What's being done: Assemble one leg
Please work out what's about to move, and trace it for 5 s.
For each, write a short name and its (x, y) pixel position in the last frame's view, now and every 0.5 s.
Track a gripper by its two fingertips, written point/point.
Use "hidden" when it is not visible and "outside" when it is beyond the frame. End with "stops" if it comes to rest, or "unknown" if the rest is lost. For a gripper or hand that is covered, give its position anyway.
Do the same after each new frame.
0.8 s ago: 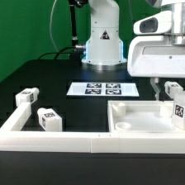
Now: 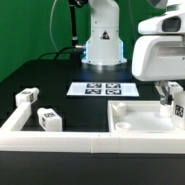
white table leg with marker tags: (182, 112) (183, 112) (183, 112) (183, 112) (183, 112) (183, 112) (183, 112) (181, 112) (178, 112) (180, 112) (183, 112)
white square tabletop with corner sockets: (147, 119) (146, 119) (146, 119) (146, 119) (147, 119) (147, 119) (147, 119) (146, 119) (142, 119) (143, 119) (147, 119)
gripper: (170, 104)/outside (178, 104)/outside (179, 103)/outside (177, 103)/outside (175, 102)/outside (171, 100)/outside (173, 102)/outside (166, 104)/outside (174, 103)/outside (179, 102)/outside (181, 100)/outside

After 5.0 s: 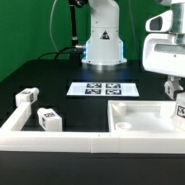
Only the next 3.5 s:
white table leg with marker tags: (183, 112) (183, 113) (183, 113) (183, 113) (182, 113) (181, 112) (179, 112) (175, 112)
white square tabletop with corner sockets: (147, 119) (147, 119) (147, 119) (147, 119) (146, 119) (145, 118) (145, 118) (143, 117)
gripper: (181, 100)/outside (176, 99)/outside (172, 98)/outside (169, 101)/outside (173, 102)/outside (178, 101)/outside (173, 101)/outside (167, 99)/(183, 102)

